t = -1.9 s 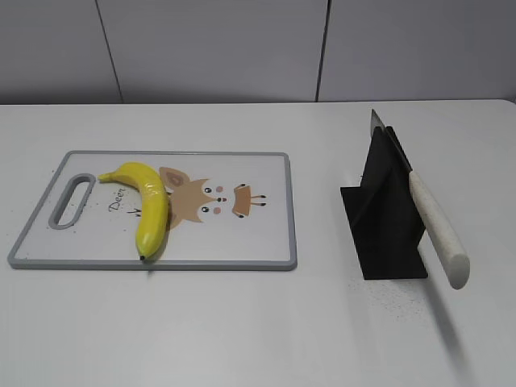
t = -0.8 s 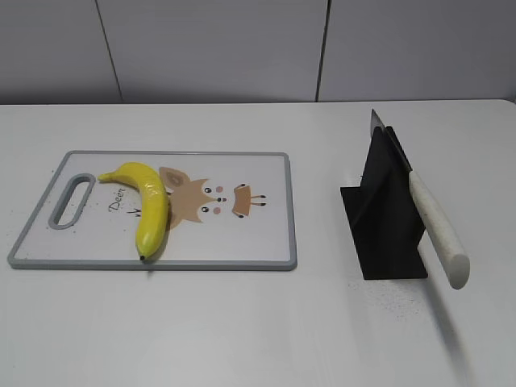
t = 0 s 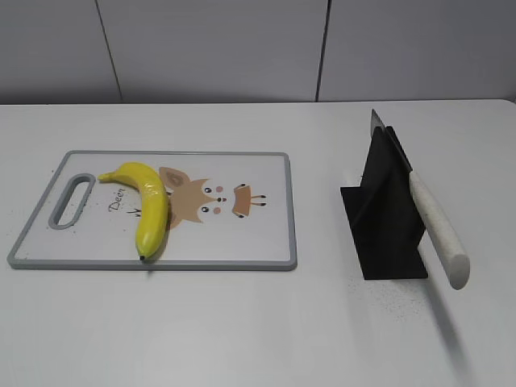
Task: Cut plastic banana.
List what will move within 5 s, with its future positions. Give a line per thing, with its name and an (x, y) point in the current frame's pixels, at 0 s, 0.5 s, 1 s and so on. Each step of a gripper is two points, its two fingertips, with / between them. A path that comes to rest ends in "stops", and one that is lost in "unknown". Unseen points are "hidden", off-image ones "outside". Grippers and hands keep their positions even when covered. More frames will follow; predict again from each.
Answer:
robot's right gripper: outside outside outside outside outside (490, 182)/outside (446, 226)/(497, 223) (421, 240)/(468, 238) (411, 260)/(450, 259) (419, 259)/(437, 259) (423, 257)/(442, 257)

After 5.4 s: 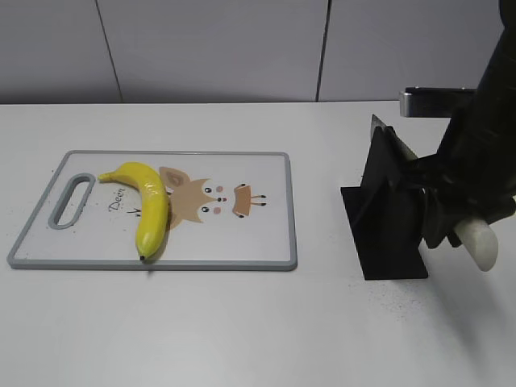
knife with white handle: (432, 189) (437, 174) (439, 150) (432, 98) (417, 70) (391, 67) (335, 64) (278, 62) (234, 91) (205, 130) (204, 133)
robot's left gripper: outside outside outside outside outside outside outside outside outside (88, 56)/(87, 100) (112, 94)/(111, 130)
robot's right gripper: (432, 242)/(452, 242) (432, 216)/(451, 216) (438, 204)/(457, 204) (428, 123)/(448, 124) (422, 121)/(439, 118) (429, 123)/(440, 115) (434, 125)/(435, 111) (364, 109)/(365, 97) (322, 134)/(322, 124) (279, 158)/(279, 148) (272, 150)/(272, 140)

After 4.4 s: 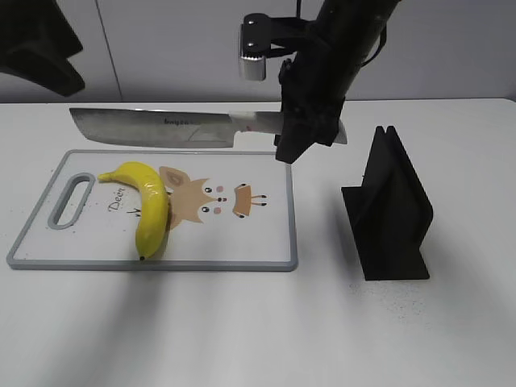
knife with white handle: (205, 129) (204, 132) (203, 135) (202, 138) (185, 148) (179, 150) (179, 154) (181, 167) (182, 171) (182, 164) (184, 134)
robot's left gripper: (72, 44)/(72, 90) (109, 83)/(108, 122) (119, 114)/(119, 124) (128, 135)/(128, 136) (114, 148)/(114, 149) (107, 164)/(108, 165) (108, 164)/(108, 165) (120, 188)/(120, 189) (121, 188)/(121, 189) (119, 179)/(119, 181) (107, 139)/(108, 140)
robot's right gripper: (284, 157)/(283, 147) (274, 150)/(273, 140) (269, 154)/(268, 144) (268, 158)/(267, 148) (252, 165)/(253, 155) (244, 165)/(245, 155) (240, 155)/(241, 144) (243, 183)/(244, 173) (242, 183)/(243, 174) (243, 178)/(244, 168) (246, 140)/(247, 130)

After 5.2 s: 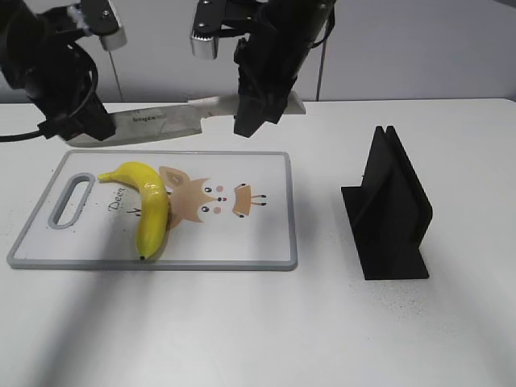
knife with white handle: (183, 119) (186, 102) (206, 67) (256, 15) (320, 4) (372, 52) (408, 62) (456, 73) (491, 87) (504, 92) (482, 102)
robot's left gripper: (104, 124)/(106, 132) (82, 32)/(102, 82) outside/(42, 13) outside outside outside outside outside outside stops
robot's right gripper: (245, 129)/(246, 119) (244, 114)/(245, 104) (269, 96)/(271, 86) (293, 39)/(304, 32) outside (384, 94)/(401, 89) (425, 94)/(444, 90) (494, 107)/(514, 105) outside outside (514, 122)/outside

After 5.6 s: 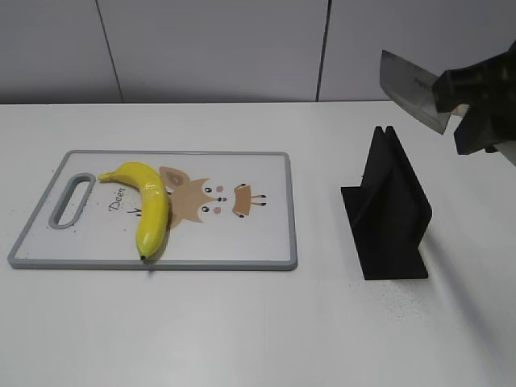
knife with white handle: (459, 114) (446, 127) (434, 140) (427, 152) (425, 162) (424, 172) (421, 178) (418, 184) (415, 188) stops
robot's right gripper: (466, 138)/(488, 137) (447, 159)/(468, 158) (430, 167)/(450, 166) (418, 159)/(438, 159) (425, 150)/(445, 150) (420, 190)/(439, 189) (417, 198)/(436, 198) (401, 199)/(449, 198) (393, 194)/(460, 194) (437, 142)/(500, 125) (499, 212)/outside

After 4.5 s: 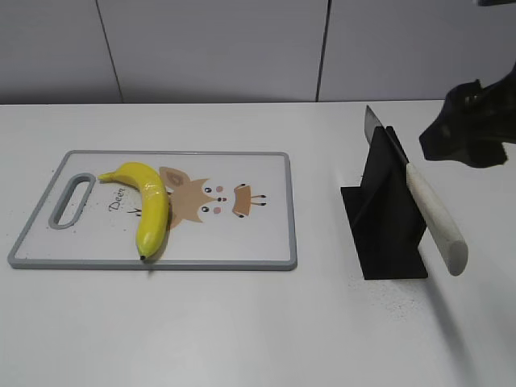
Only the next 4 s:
robot's right gripper: (434, 142)/(497, 126) (496, 205)/outside outside outside outside stops

